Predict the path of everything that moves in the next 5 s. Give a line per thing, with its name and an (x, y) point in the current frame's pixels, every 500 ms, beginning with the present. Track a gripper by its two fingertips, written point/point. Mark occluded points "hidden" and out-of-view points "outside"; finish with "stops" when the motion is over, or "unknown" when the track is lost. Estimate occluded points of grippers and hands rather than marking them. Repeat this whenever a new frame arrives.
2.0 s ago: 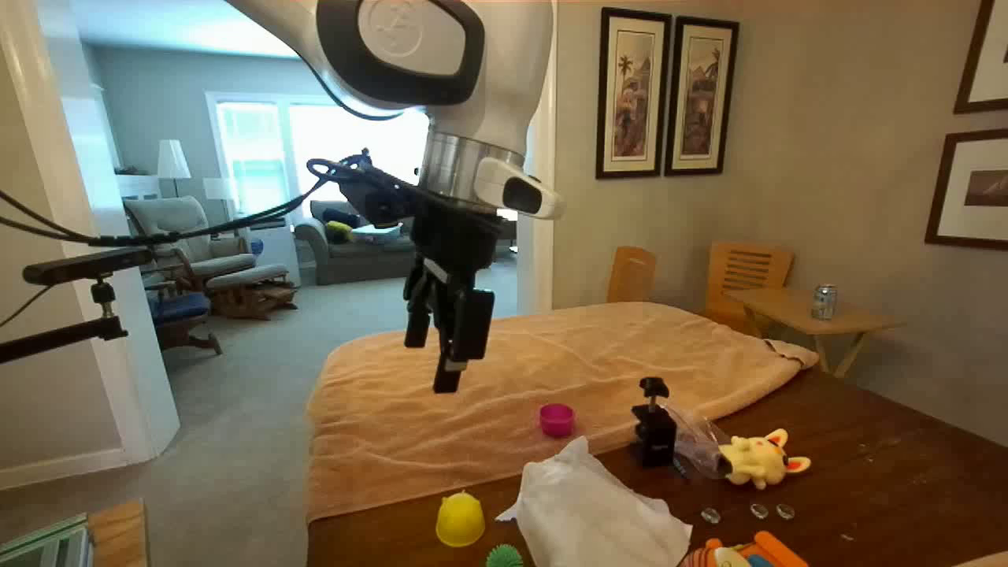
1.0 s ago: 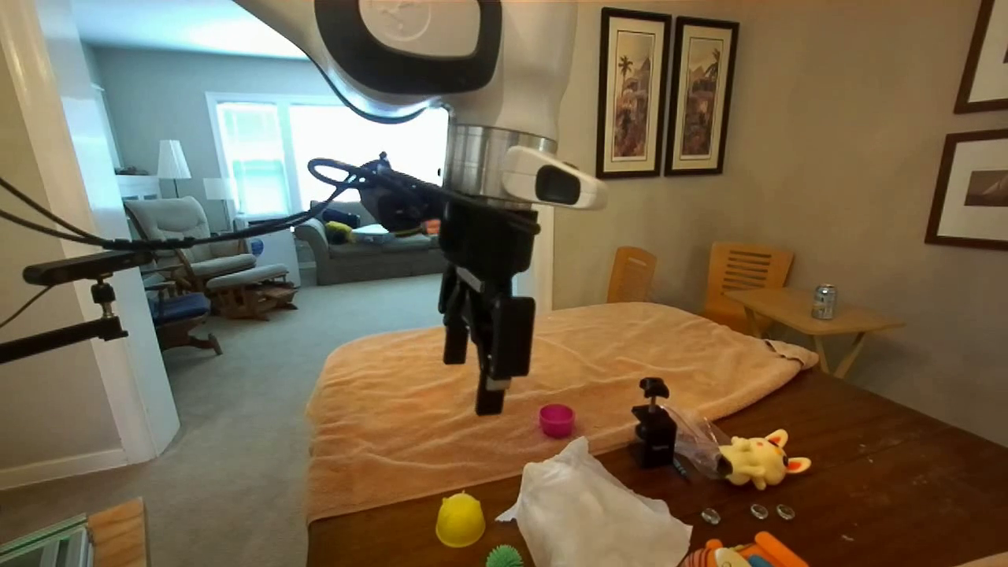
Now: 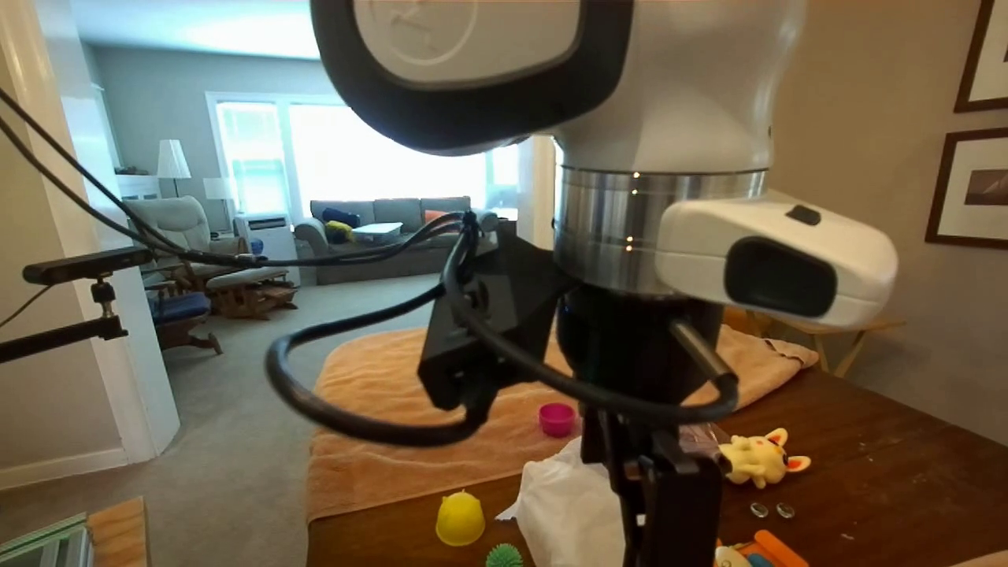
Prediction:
gripper: outside/(599, 469) outside/(634, 480) outside/(668, 508) outside/(712, 497) (818, 565)/(716, 480) outside/(718, 485) outside/(709, 506) outside/(713, 527) outside/(724, 538) outside/(723, 531) outside/(725, 539)

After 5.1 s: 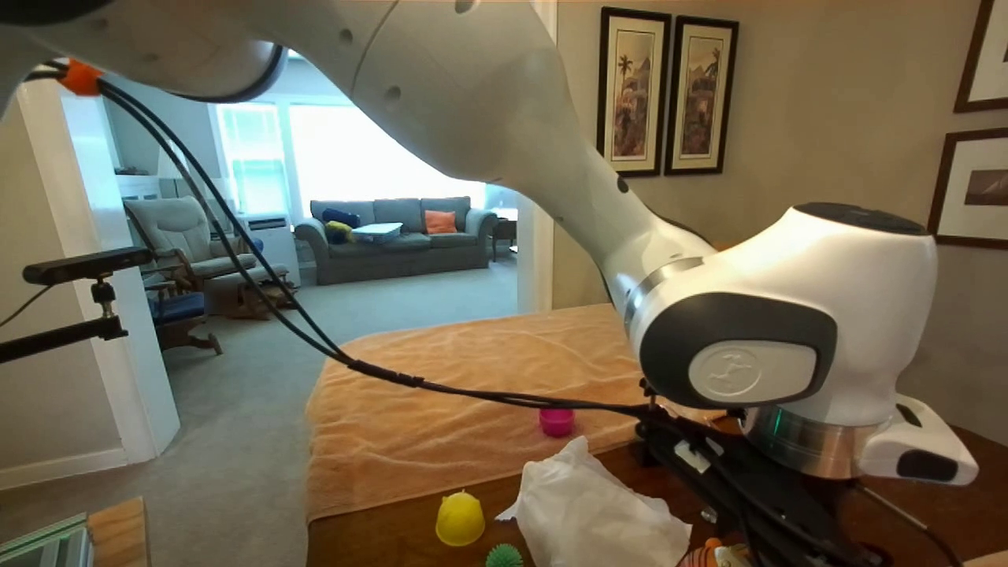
orange multicolored toy: (747, 561) (747, 561) (747, 561) (744, 562) (730, 564) (705, 565) (687, 565) (676, 565) (677, 565) (680, 565) hidden
gripper: outside/(726, 540) outside/(739, 553) outside/(739, 553) outside/(736, 554) outside/(719, 558) outside/(690, 565) outside outside outside outside outside

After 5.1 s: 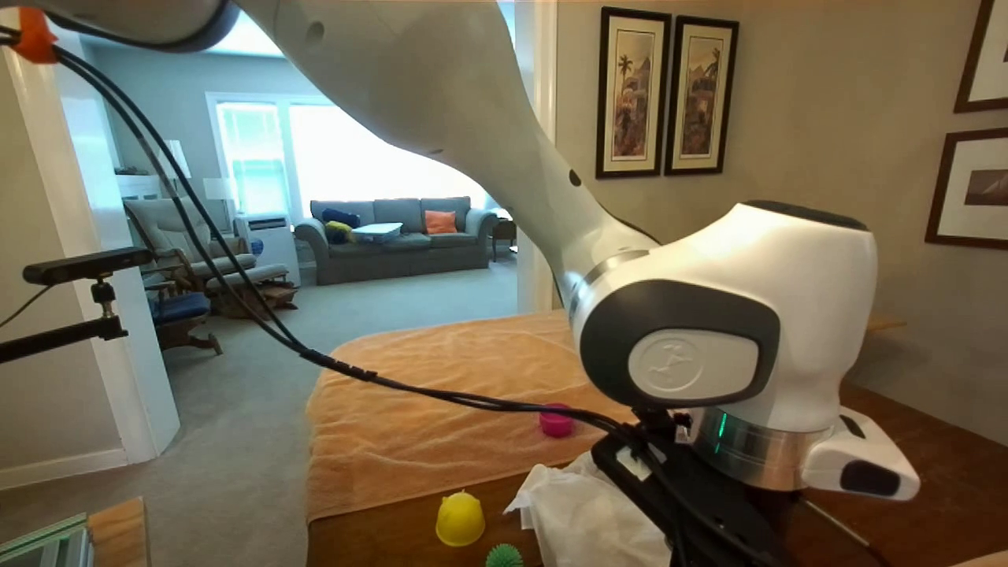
gripper: outside outside outside outside outside outside outside/(777, 544) outside/(784, 527) (841, 509)/(745, 445) (804, 453)/(715, 402) (792, 471)/(707, 420)

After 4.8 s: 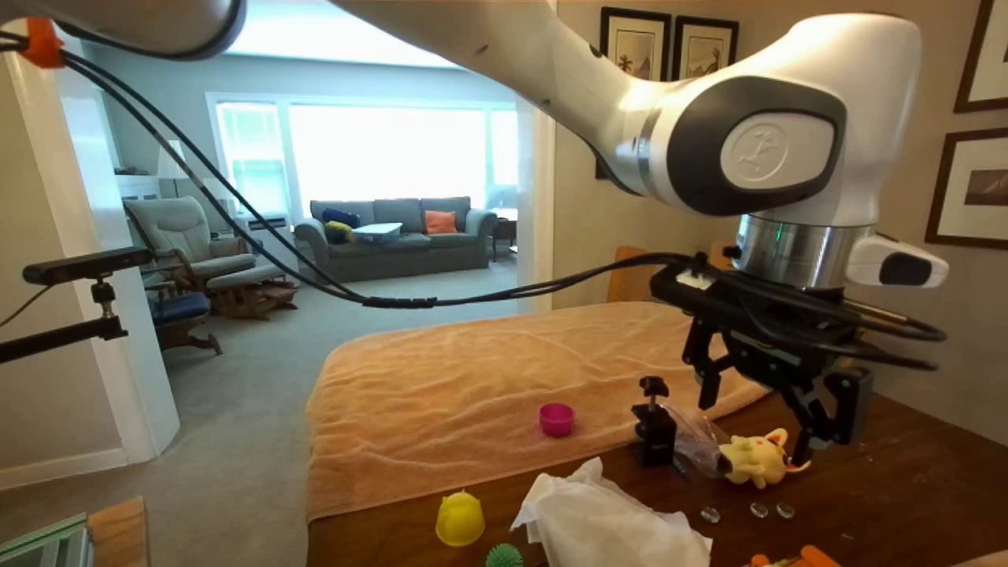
gripper: (799, 464)/(712, 412) (788, 480)/(705, 430) (767, 490)/(691, 443) (753, 500)/(681, 453) (760, 531)/(686, 479) (759, 537)/(684, 488) (752, 533)/(680, 486) (755, 530)/(684, 485) (748, 526)/(679, 484) (734, 525)/(693, 500) (723, 517)/(707, 507)

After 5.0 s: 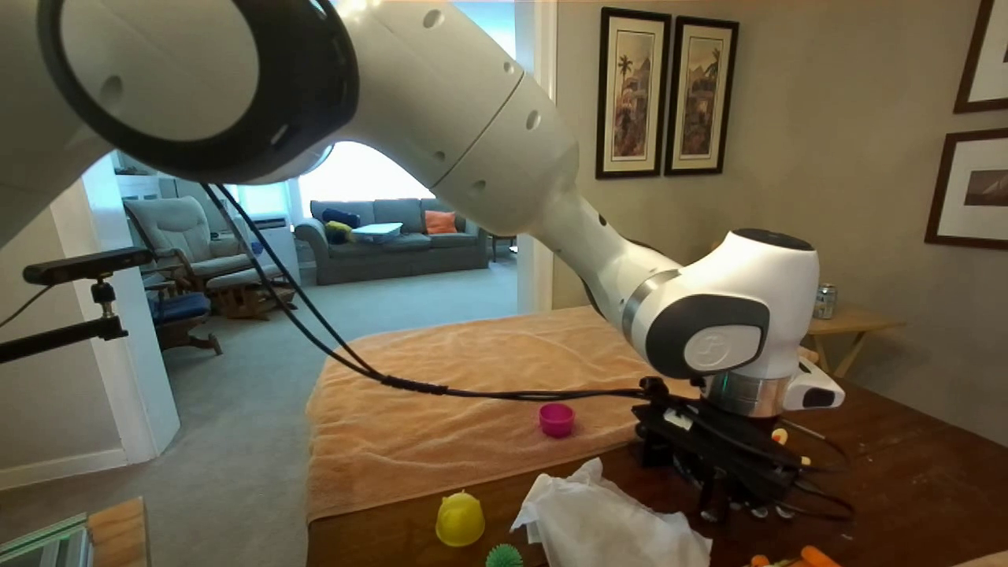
gripper: (723, 517)/(707, 507) (714, 504)/(714, 504) (708, 493)/(700, 488) (731, 497)/(683, 474) (740, 528)/(668, 488) (741, 534)/(670, 495) (719, 532)/(686, 513) (732, 535)/(676, 504) (743, 537)/(670, 496) stops

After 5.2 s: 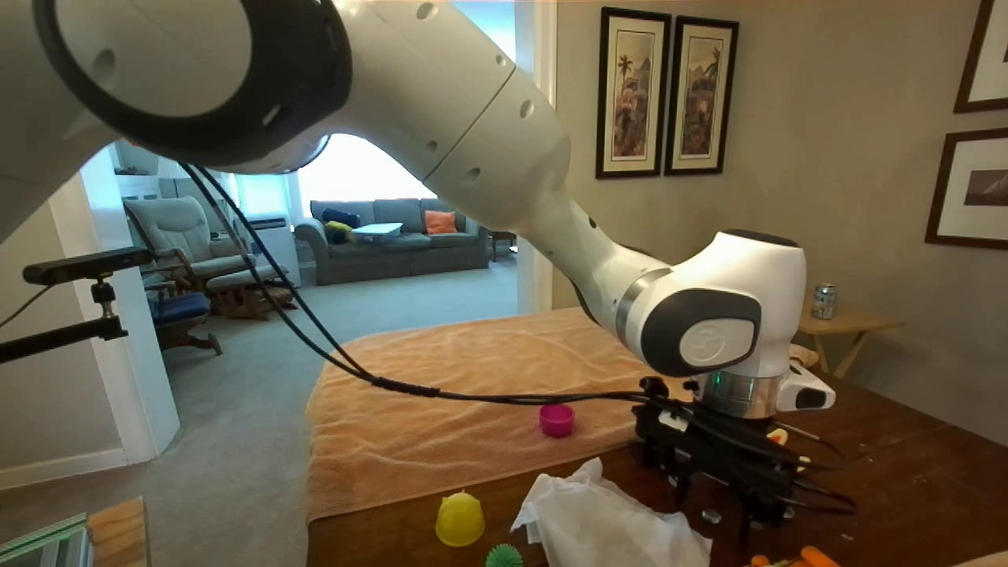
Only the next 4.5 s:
clear glass pebble: (710, 515) (716, 518) (717, 518) (687, 477) (641, 444) (616, 431) (590, 418) (569, 408) (563, 407) (559, 409)
gripper: (743, 538)/(682, 505) (730, 533)/(708, 521) (728, 531)/(710, 521) (697, 489)/(680, 481) (646, 455)/(630, 449) (612, 441)/(597, 436) (589, 422)/(575, 418) (577, 412)/(563, 409) (571, 408)/(557, 406) (571, 409)/(552, 406)

